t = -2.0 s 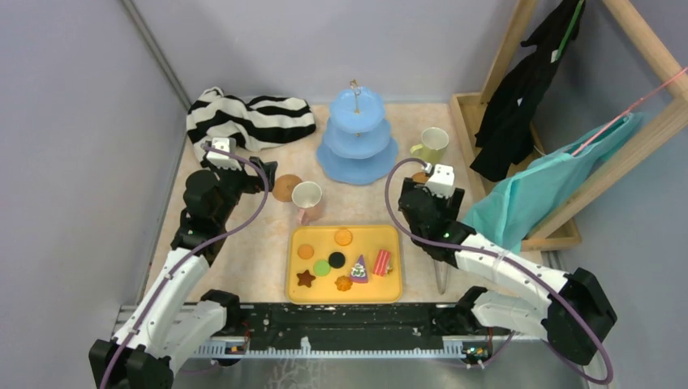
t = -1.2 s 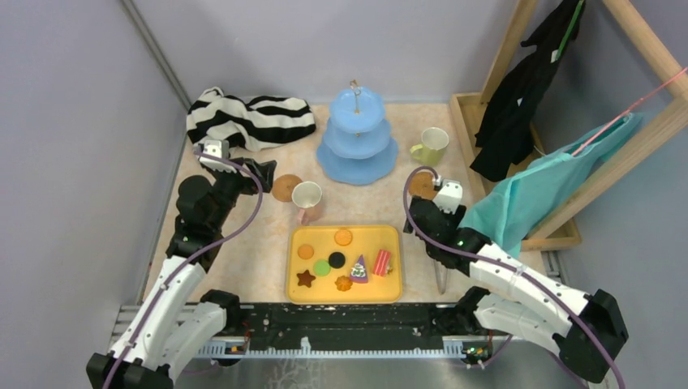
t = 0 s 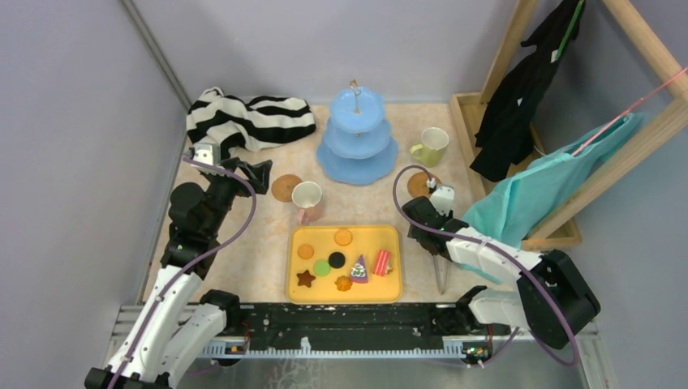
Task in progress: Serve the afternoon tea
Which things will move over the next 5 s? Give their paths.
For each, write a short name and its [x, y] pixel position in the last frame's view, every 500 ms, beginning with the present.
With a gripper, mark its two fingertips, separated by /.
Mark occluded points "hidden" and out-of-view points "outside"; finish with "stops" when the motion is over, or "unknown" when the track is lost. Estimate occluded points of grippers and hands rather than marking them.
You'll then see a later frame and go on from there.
metal tongs with black tips: [439, 257] [434, 257] [427, 253] [422, 236] [402, 218] [389, 206] [383, 200] [381, 198] stops
robot's left gripper: [241, 158]/[270, 160] [240, 158]/[270, 160] [240, 158]/[270, 160] [240, 158]/[269, 160] [240, 158]/[269, 160] [240, 159]/[269, 160] [241, 160]/[270, 161] [242, 160]/[271, 161] [239, 159]/[269, 159] [250, 152]/[279, 153] [257, 164]/[283, 165]
robot's right gripper: [419, 228]/[434, 232] [425, 230]/[428, 231] [425, 230]/[426, 230] [409, 208]/[410, 208] [379, 194]/[380, 194] [366, 189]/[367, 189] [361, 185]/[361, 185] [357, 184]/[364, 178] [357, 173]/[370, 164] [359, 182]/[387, 169] [369, 194]/[397, 184]

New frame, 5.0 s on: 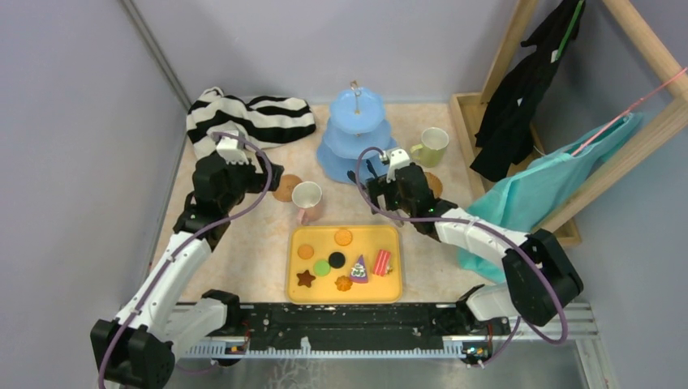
metal tongs with black tips: [380, 194] [380, 194] [381, 194] [382, 193] [383, 192] [383, 192] [384, 191] [383, 193] [385, 197] [387, 197] [397, 210]
robot's left gripper: [257, 166]/[283, 167] [260, 177]/[284, 178] [261, 175]/[284, 177] [255, 177]/[280, 178] [256, 177]/[280, 178] [255, 177]/[280, 178] [255, 177]/[280, 179] [254, 177]/[280, 178] [254, 177]/[279, 178] [254, 177]/[279, 179] [265, 184]/[288, 188]
robot's right gripper: [370, 196]/[398, 185] [376, 202]/[403, 194] [374, 207]/[397, 199] [378, 200]/[394, 195] [380, 195]/[395, 190] [377, 201]/[400, 193] [379, 199]/[393, 194] [380, 199]/[389, 196] [384, 205]/[392, 202] [384, 203]/[392, 201] [393, 215]/[400, 214]

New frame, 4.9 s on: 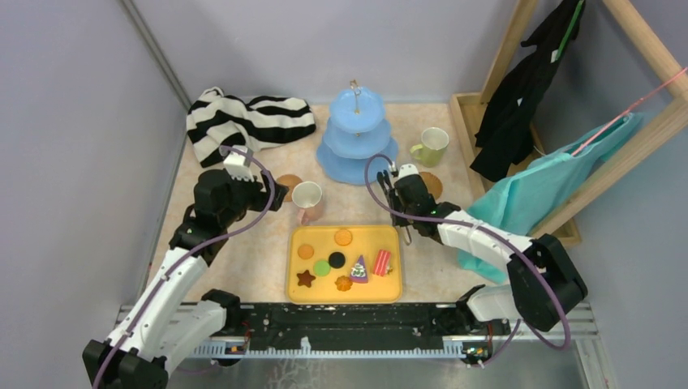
metal tongs with black tips: [397, 208] [403, 222] [400, 228] [396, 229] [399, 230] [401, 235] [400, 235] [402, 230] [404, 227] stops
robot's left gripper: [264, 184]/[288, 188] [267, 184]/[290, 188] [266, 183]/[289, 187] [264, 185]/[287, 189] [266, 196]/[283, 195] [271, 226]/[282, 218] [269, 241]/[282, 230] [283, 223]/[305, 218] [282, 220]/[304, 218] [295, 213]/[308, 213] [303, 212]/[307, 212]
robot's right gripper: [393, 214]/[400, 212] [401, 228]/[407, 228] [396, 232]/[402, 233] [393, 232]/[399, 233] [395, 232]/[401, 233] [398, 241]/[404, 241] [397, 239]/[403, 239] [398, 233]/[405, 233] [400, 229]/[407, 229] stops

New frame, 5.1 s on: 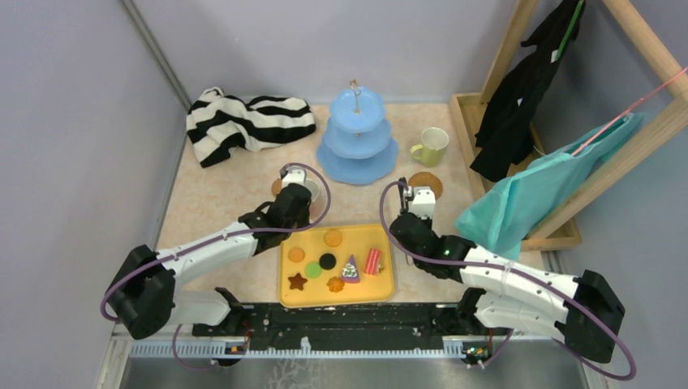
metal tongs with black tips: [407, 224] [412, 214] [421, 202] [430, 198] [435, 197] [435, 197] [433, 197] [429, 198] [426, 199] stops
pink mug: [306, 198] [334, 190] [366, 184] [388, 183] [399, 182] stops
robot's left gripper: [304, 212]/[308, 212] [325, 203]/[329, 204] [362, 194]/[366, 196] [381, 195]/[385, 197] [388, 193]/[392, 196] [382, 185]/[398, 194] [368, 174]/[390, 184] [324, 194]/[347, 194] [292, 228]/[308, 218] [291, 236]/[305, 223] [286, 233]/[296, 219]
robot's right gripper: [403, 226]/[410, 226] [407, 218]/[413, 218] [418, 207]/[424, 207] [430, 205]/[437, 205] [435, 203]/[442, 204] [433, 204]/[440, 204] [431, 203]/[438, 203] [429, 204]/[436, 204] [423, 207]/[429, 207] stops

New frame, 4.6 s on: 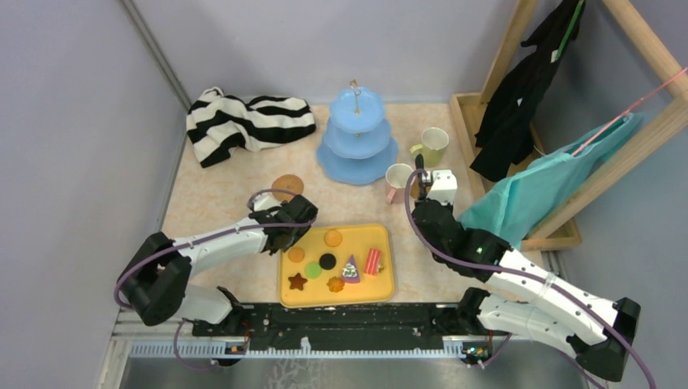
metal tongs with black tips: [424, 200] [421, 201] [419, 201] [418, 200] [417, 199] [414, 198] [411, 197] [379, 219] [367, 252] [373, 274] [378, 290]
yellow tray: [337, 265] [331, 261] [324, 257] [314, 252] [308, 249] [302, 251] [296, 253] stops
brown star cookie: [297, 282] [292, 276] [286, 269] [277, 262] [270, 260] [263, 257] [255, 254] stops
small orange round cookie: [296, 255] [292, 249] [287, 243] [279, 237] [273, 234] [269, 232] stops
round golden biscuit: [332, 237] [330, 234] [325, 230] [316, 225] [311, 222] [308, 224] stops
green macaron: [312, 270] [308, 265] [302, 260] [293, 254] [287, 252] [280, 250] [273, 248] stops
black round cookie: [327, 261] [323, 257] [317, 252] [308, 246] [302, 244] [296, 244] [289, 245] stops
orange flower cookie: [335, 284] [329, 280] [322, 276] [312, 270] [307, 267] [297, 268] [287, 269] stops
purple cake slice: [350, 271] [345, 268] [338, 264] [328, 258] [322, 256] [314, 259] [306, 262] stops
red striped cake slice: [373, 261] [368, 260] [362, 257] [352, 253] [345, 249] [337, 255] [329, 261] stops
robot's left gripper: [289, 238]/[302, 225] [285, 231]/[295, 216] [279, 223]/[286, 207] [271, 217]/[274, 205] [265, 216]/[266, 207] [265, 208]/[265, 207] [264, 211]/[266, 197] [256, 200]/[262, 186] [243, 210]/[248, 201] [241, 220]/[246, 212] [240, 227]/[244, 219]
robot's right gripper: [421, 208]/[427, 208] [418, 209]/[424, 208] [417, 209]/[423, 209] [416, 208]/[422, 207] [416, 206]/[422, 206] [416, 206]/[422, 205] [410, 206]/[416, 204] [375, 230]/[380, 227] [366, 260]/[371, 257] [378, 287]/[383, 284] [382, 298]/[387, 295]

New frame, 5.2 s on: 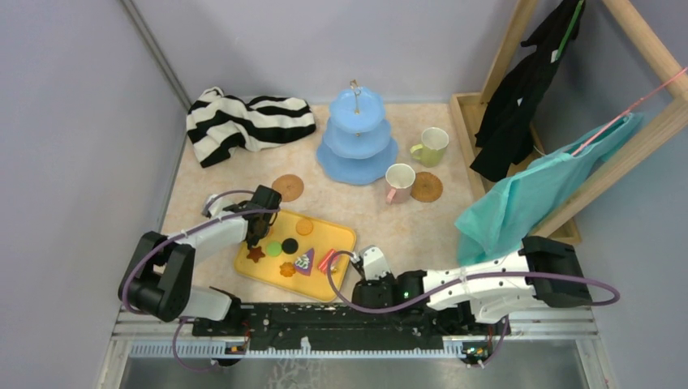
metal tongs with black tips: [375, 289] [375, 282] [365, 267] [352, 250] [344, 239] [351, 227] [369, 214] [385, 211] [385, 211] [381, 218] [379, 237]
yellow tray: [296, 254] [296, 253] [296, 246] [293, 236] [281, 236] [273, 238] stops
brown star cookie: [255, 254] [255, 254] [258, 252] [257, 250] [247, 253] [239, 256] stops
round golden biscuit: [304, 226] [303, 225] [301, 218] [292, 211] [278, 210] [269, 212] stops
green macaron: [273, 248] [273, 248] [275, 244] [272, 239] [261, 241] [253, 244] stops
black round cookie: [289, 245] [289, 245] [290, 238] [286, 231] [274, 230] [266, 233] stops
orange flower cookie: [287, 269] [287, 269] [292, 261] [292, 252] [283, 251] [274, 254] stops
purple cake slice: [305, 262] [305, 261] [308, 251] [306, 240] [296, 236] [287, 238] stops
red striped cake slice: [329, 261] [329, 259] [334, 245] [329, 230] [317, 226] [308, 227] stops
robot's left gripper: [241, 229]/[245, 221] [241, 230]/[245, 221] [241, 229]/[244, 221] [238, 230]/[241, 222] [231, 234]/[235, 224] [235, 234]/[239, 223] [236, 227]/[241, 217] [238, 225]/[243, 214] [238, 224]/[243, 213] [238, 216]/[244, 204] [249, 190]/[264, 173]
robot's right gripper: [377, 298]/[382, 295] [374, 289]/[379, 286] [366, 276]/[371, 274] [357, 257]/[361, 254] [347, 246]/[351, 243] [345, 232]/[349, 230] [370, 220]/[375, 219] [382, 214]/[387, 213] [386, 219]/[391, 218] [373, 223]/[378, 222] [375, 248]/[380, 246]

